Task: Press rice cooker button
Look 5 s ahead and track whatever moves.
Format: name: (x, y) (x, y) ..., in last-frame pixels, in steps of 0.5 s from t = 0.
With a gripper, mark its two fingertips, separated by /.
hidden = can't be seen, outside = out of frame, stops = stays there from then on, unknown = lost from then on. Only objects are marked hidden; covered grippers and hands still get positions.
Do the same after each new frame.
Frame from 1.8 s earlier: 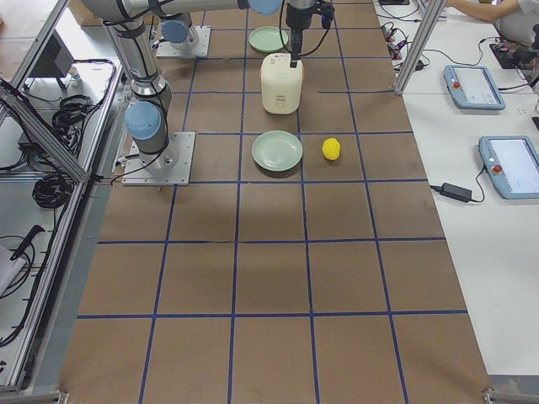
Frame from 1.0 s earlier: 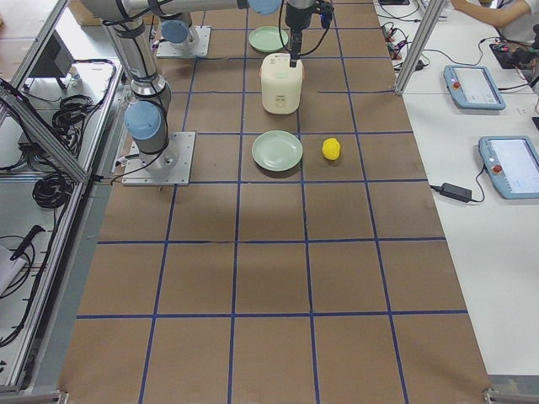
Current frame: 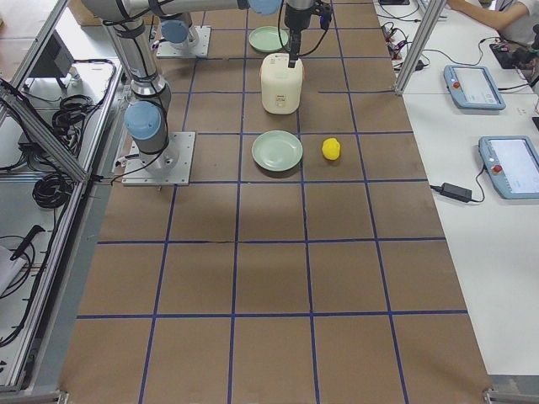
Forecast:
black robot gripper: (291, 67)/(292, 66) (291, 67)/(292, 66) (290, 66)/(291, 64) (287, 65)/(288, 64) (284, 66)/(285, 64) (282, 68)/(282, 66) (280, 71)/(281, 70) (280, 74)/(281, 73) stops

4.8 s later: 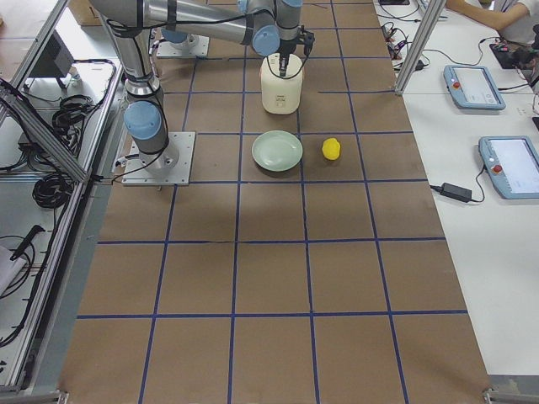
cream rice cooker: (281, 83) (281, 83) (281, 83) (282, 79) (282, 72) stops
black robot gripper: (282, 77)/(283, 75) (283, 76)/(284, 74) (283, 75)/(284, 73) (286, 69)/(287, 68) (290, 59)/(291, 57) (291, 57)/(292, 55) (289, 59)/(290, 57) (286, 61)/(287, 60) stops

